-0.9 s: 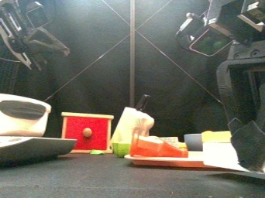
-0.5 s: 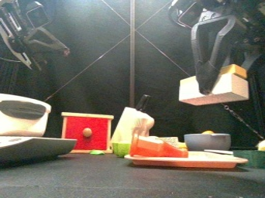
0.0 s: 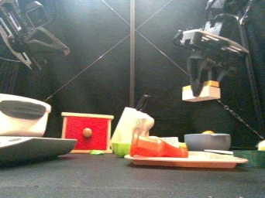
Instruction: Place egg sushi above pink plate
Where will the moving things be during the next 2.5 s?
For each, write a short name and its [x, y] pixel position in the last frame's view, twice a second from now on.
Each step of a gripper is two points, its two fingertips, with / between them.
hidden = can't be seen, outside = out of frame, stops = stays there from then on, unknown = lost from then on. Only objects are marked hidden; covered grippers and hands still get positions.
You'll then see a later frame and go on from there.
egg sushi toy: [201, 92] [176, 105] [172, 124] [174, 132] [174, 135] [175, 138]
left gripper: [68, 52]/[40, 70] [68, 52]/[41, 71] [67, 47]/[40, 67] [64, 42]/[38, 64] stops
right gripper: [196, 97]/[209, 94] [170, 107]/[182, 106] [165, 128]/[179, 127] [166, 135]/[183, 135] [167, 138]/[185, 138] [167, 141]/[187, 141]

